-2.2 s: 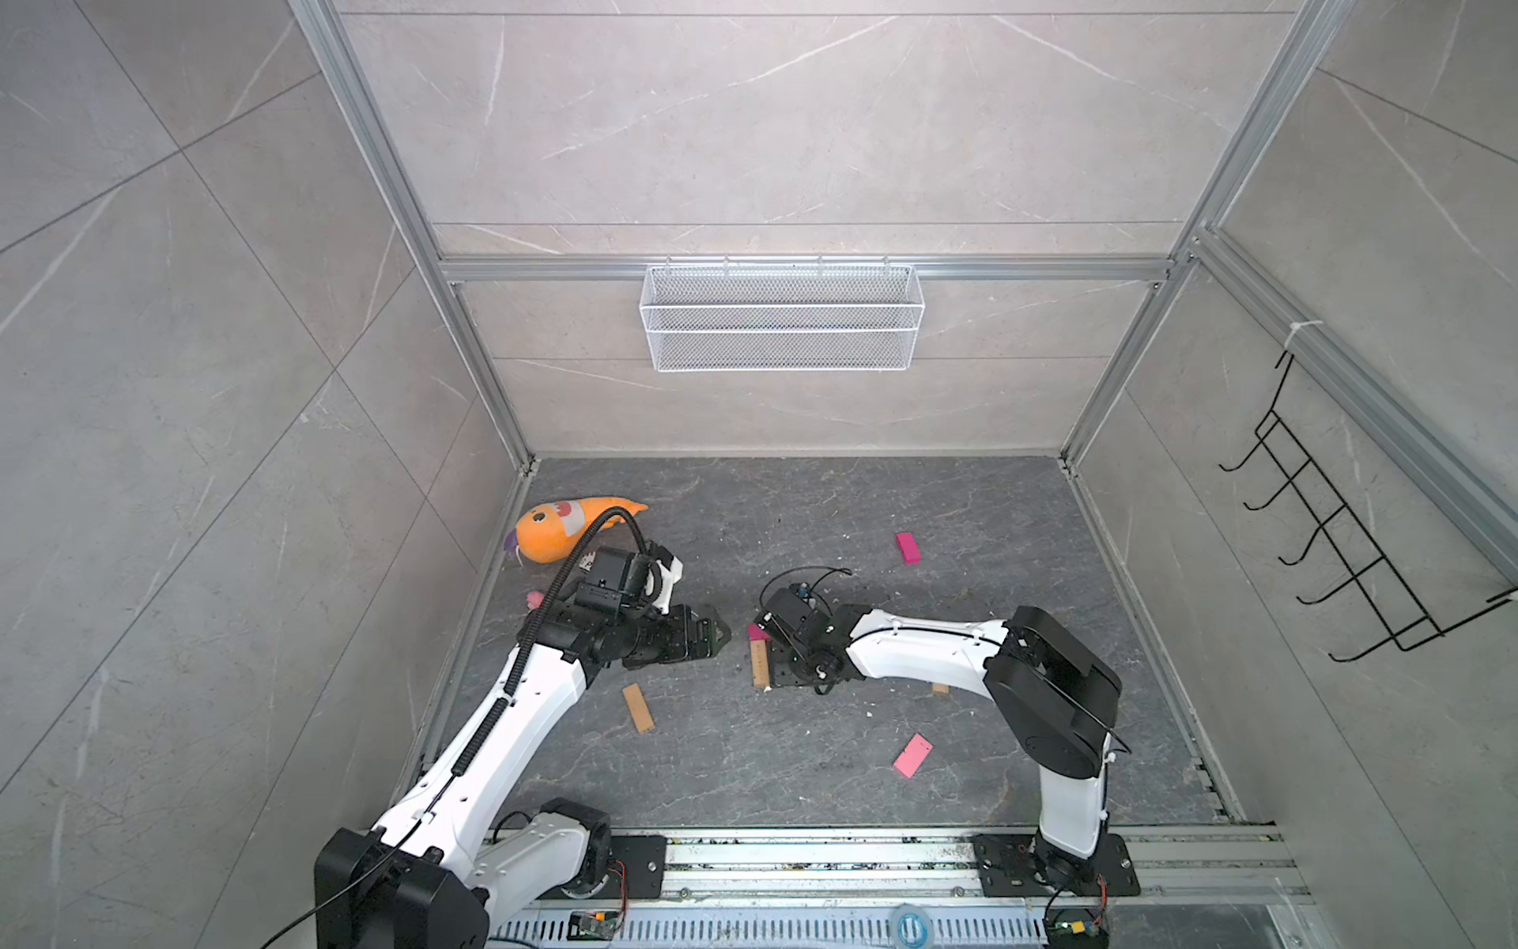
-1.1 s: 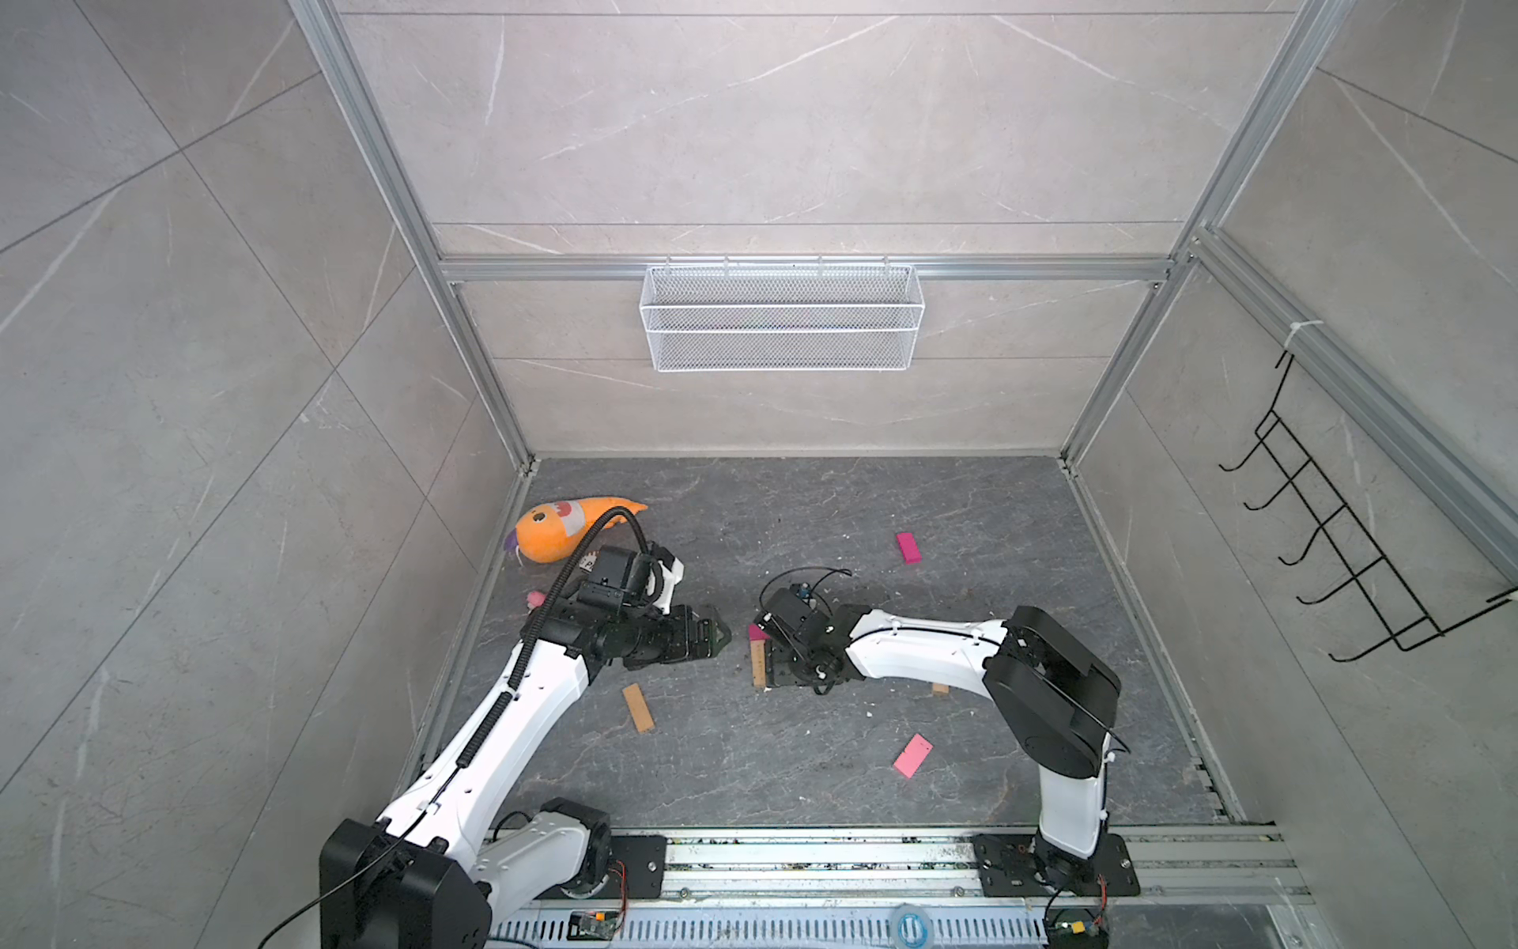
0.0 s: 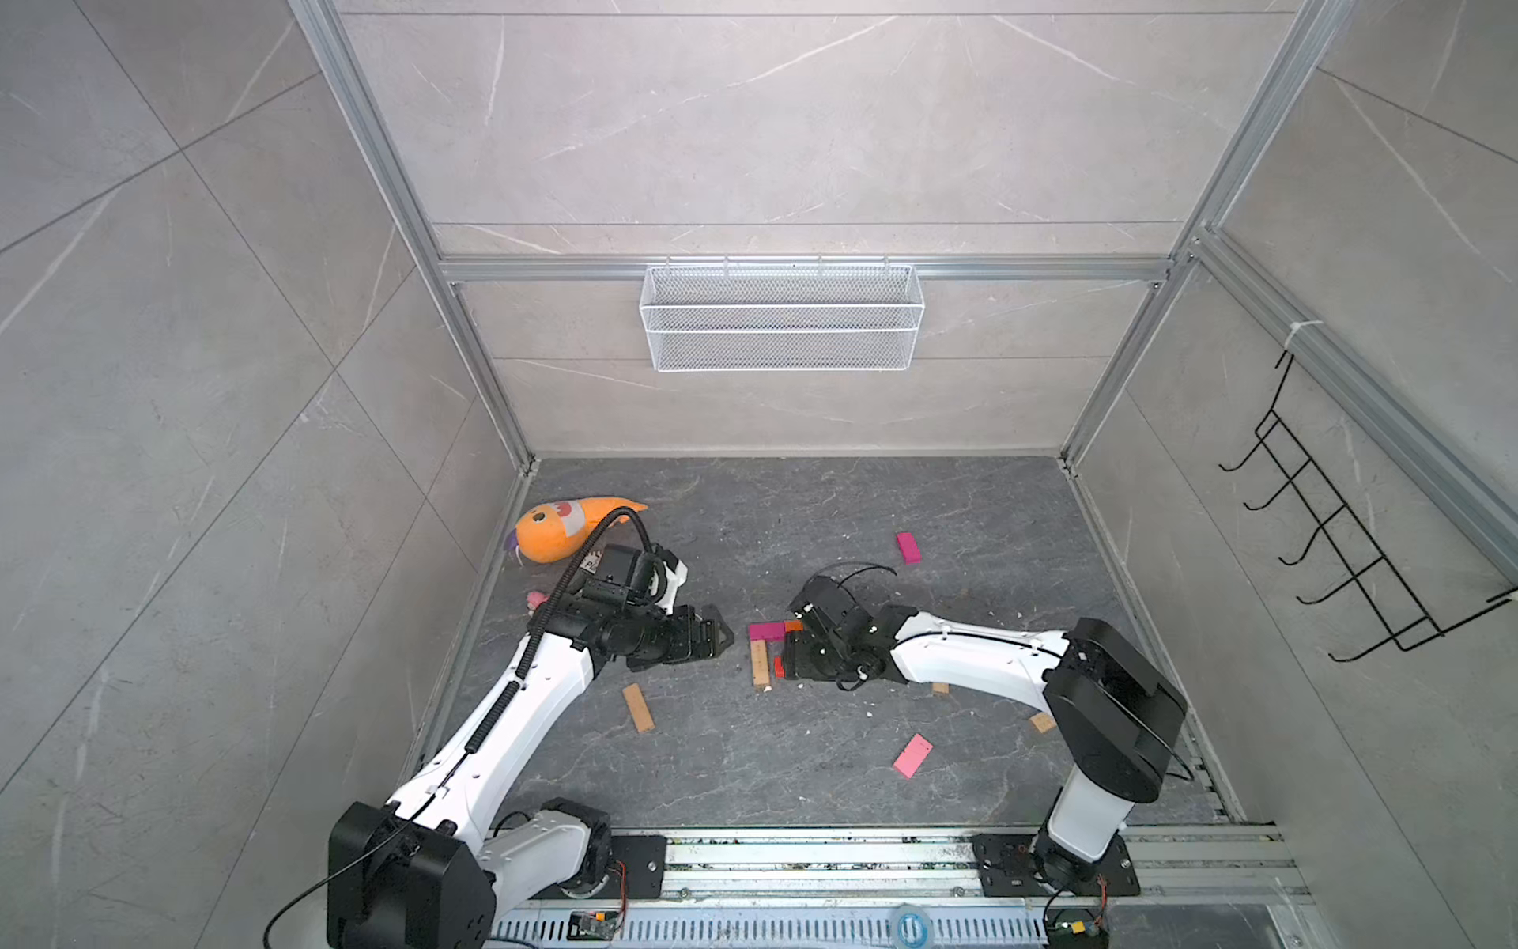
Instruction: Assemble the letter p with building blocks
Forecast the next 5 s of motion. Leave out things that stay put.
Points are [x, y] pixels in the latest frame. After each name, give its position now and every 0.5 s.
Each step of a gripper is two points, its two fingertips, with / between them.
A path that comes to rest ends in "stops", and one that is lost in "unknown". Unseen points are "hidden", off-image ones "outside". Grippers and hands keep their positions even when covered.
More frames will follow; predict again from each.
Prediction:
robot's left gripper: [678, 650]/[732, 639] [699, 651]/[747, 643] stops

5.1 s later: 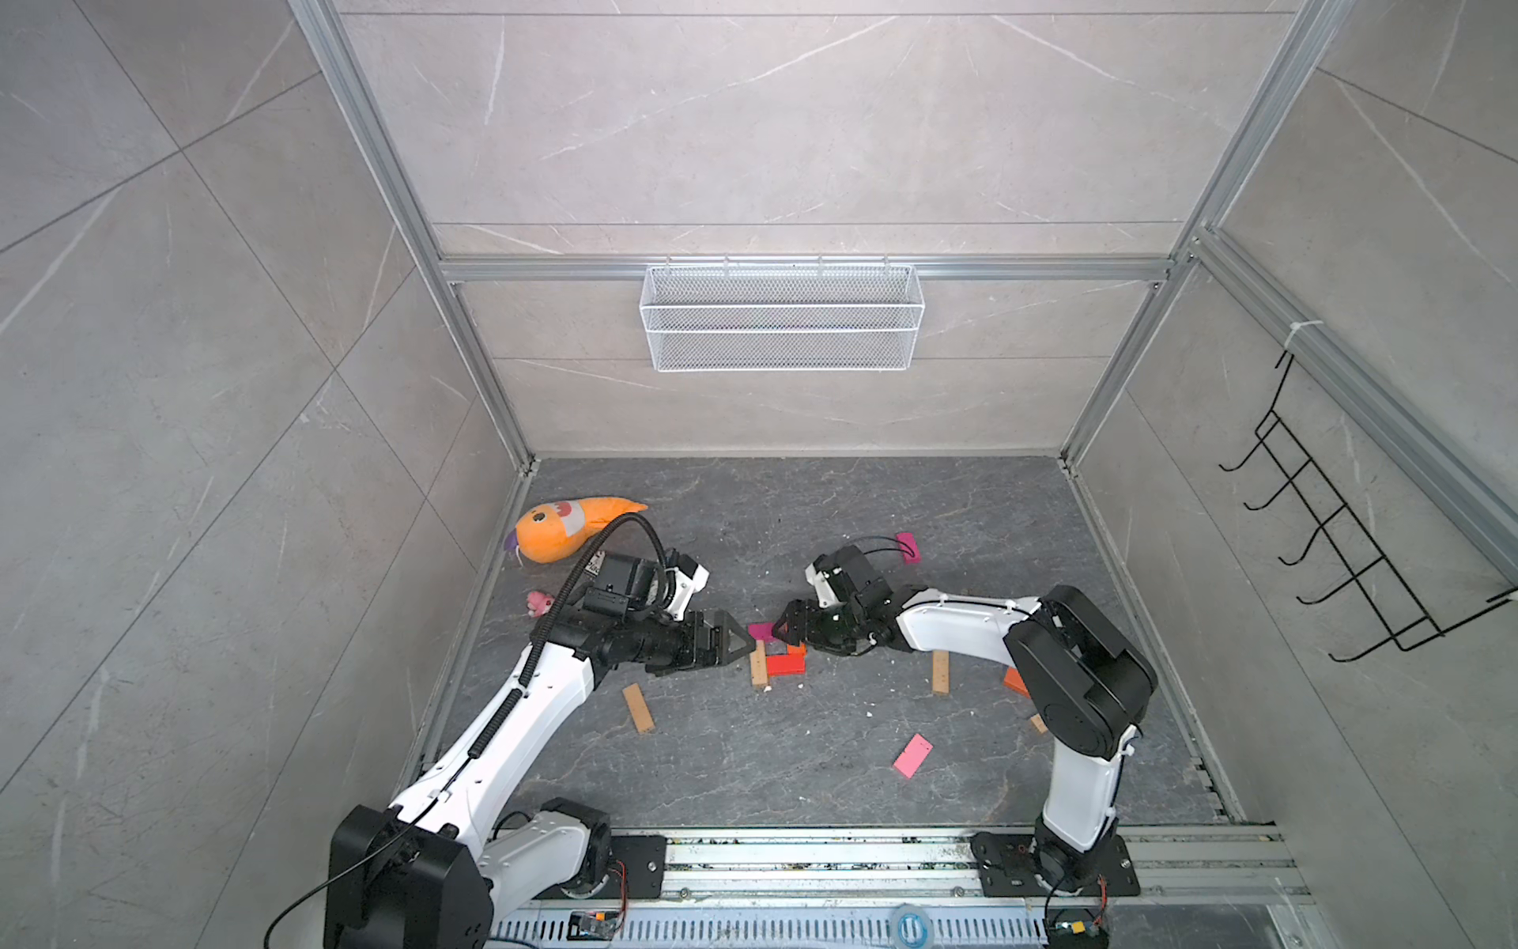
robot's left gripper: [708, 655]/[753, 646] [708, 655]/[753, 646] [696, 661]/[745, 650] [692, 663]/[742, 651] [691, 664]/[742, 652] [691, 665]/[742, 653] [691, 666]/[742, 654] [691, 666]/[742, 654] [691, 666]/[742, 654] [690, 665]/[741, 654] [633, 673]/[693, 650]
robot's right gripper: [773, 633]/[806, 641] [770, 631]/[802, 639] [787, 619]/[817, 627] [786, 606]/[800, 610] [789, 609]/[796, 611] [789, 610]/[795, 612] [788, 610]/[794, 612] [788, 611]/[794, 612] [789, 613]/[795, 614] [788, 611]/[795, 613] [773, 561]/[788, 563]

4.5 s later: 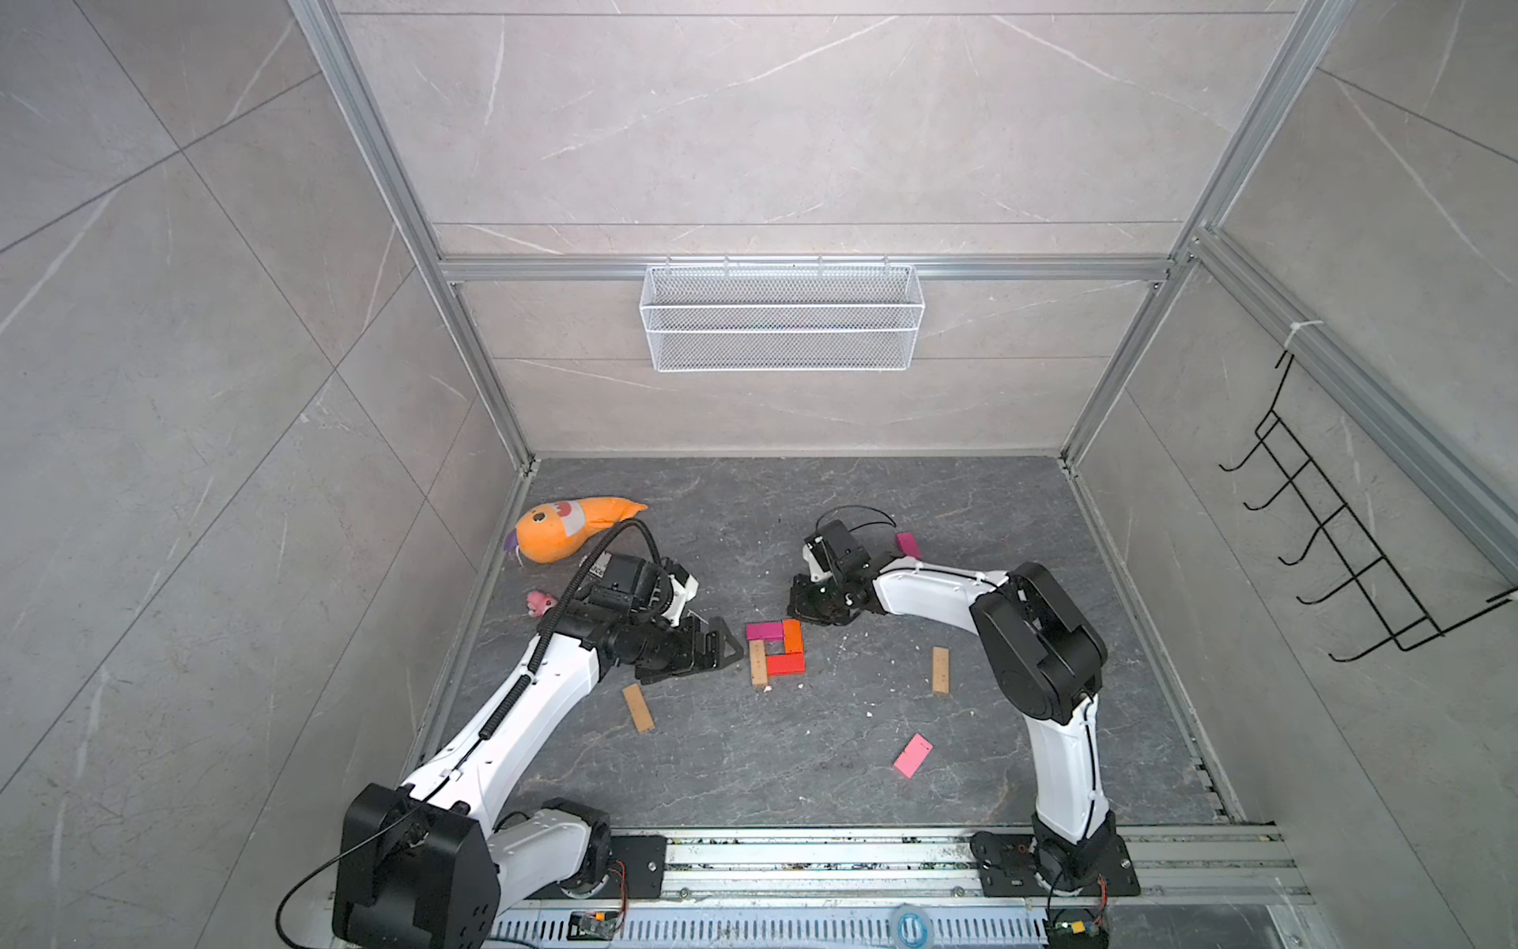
tan wooden block: [638, 707] [638, 707] [638, 707] [638, 707] hidden hidden hidden hidden [766, 719] stops
robot's left gripper: [690, 665]/[741, 654] [633, 673]/[693, 650] [623, 732]/[668, 699] [632, 734]/[662, 709] [633, 734]/[655, 717] [656, 722]/[671, 713] [741, 727]/[758, 725] [759, 743]/[775, 743] [761, 737]/[778, 736] stops
robot's right gripper: [788, 611]/[795, 613] [773, 561]/[788, 564] [797, 575]/[842, 579] [828, 613]/[875, 614] [831, 621]/[878, 623] [832, 623]/[878, 626] [849, 626]/[895, 635] [855, 631]/[901, 641] stops

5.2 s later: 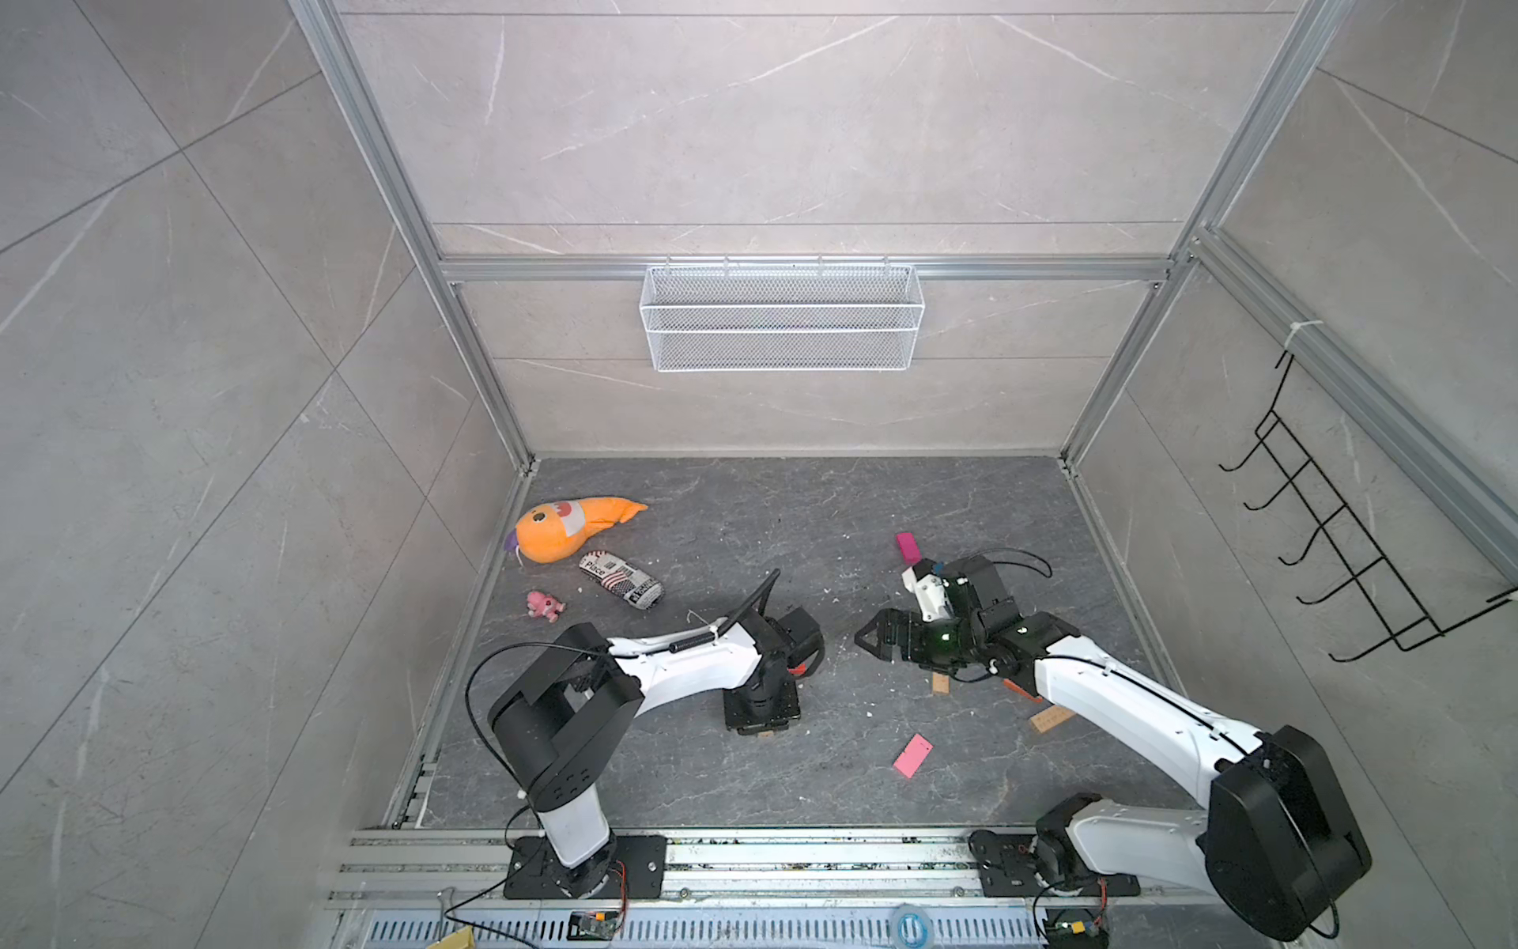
robot's left gripper: [758, 730]/[773, 728] [757, 730]/[773, 727] [757, 730]/[773, 727] [755, 728]/[771, 726] [755, 728]/[771, 726] [753, 728]/[772, 725] [749, 727]/[772, 724] [741, 725]/[786, 718] [741, 684]/[806, 674] [725, 642]/[790, 644] [688, 573]/[751, 574]
robot's right gripper: [856, 639]/[900, 651] [856, 641]/[899, 653] [855, 643]/[898, 656] [853, 642]/[896, 655] [853, 643]/[895, 656] [852, 643]/[895, 656] [852, 643]/[894, 656] [852, 645]/[895, 658] [847, 629]/[890, 642] [851, 619]/[895, 632] [873, 584]/[921, 600]

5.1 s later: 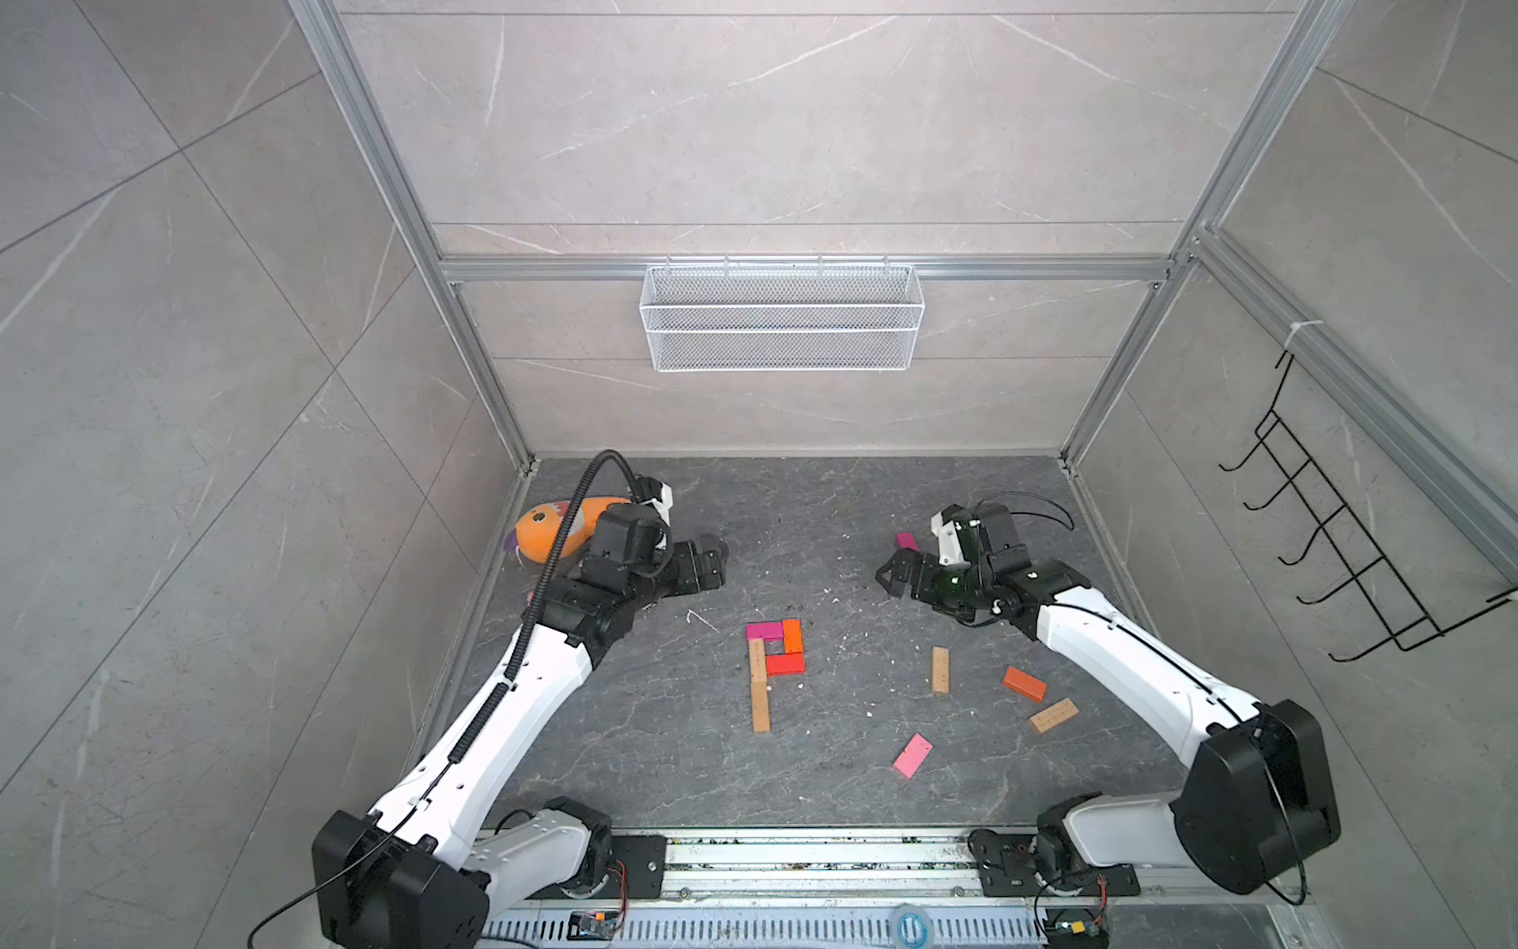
magenta block: [906, 548] [906, 548] [906, 548] [897, 549] [881, 552] [875, 553] [875, 553] [877, 553] [882, 554] [887, 555] hidden
robot's left gripper: [669, 559]/[729, 551] [697, 576]/[749, 575] [702, 579]/[753, 579] stops
robot's right gripper: [878, 576]/[926, 595] [888, 536]/[935, 561] [879, 522]/[922, 544] [858, 533]/[899, 557] [842, 545]/[888, 565] [852, 530]/[901, 535] [848, 540]/[893, 540] [855, 547]/[891, 545] [858, 557]/[896, 555] [862, 561]/[897, 558] [865, 585]/[898, 582]

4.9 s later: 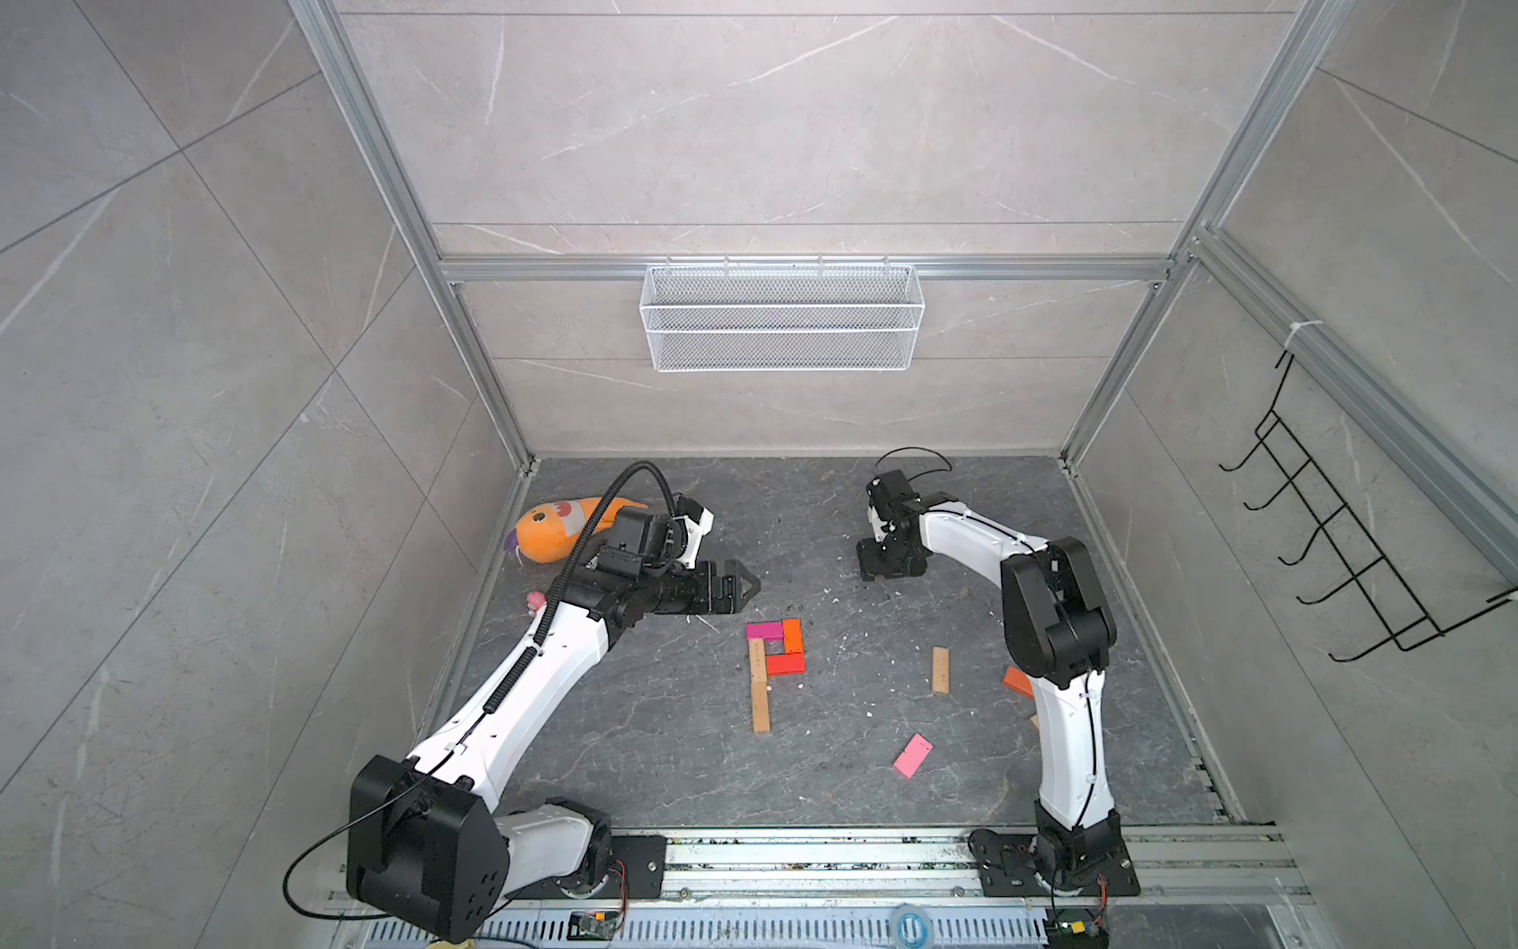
robot's left gripper: [708, 589]/[758, 586] [711, 590]/[760, 587] [733, 611]/[779, 614] [727, 646]/[772, 649] stops
robot's right gripper: [864, 574]/[895, 571] [863, 620]/[898, 620] [846, 634]/[882, 638] [839, 634]/[874, 637] [839, 634]/[874, 636] [838, 633]/[874, 634] stops

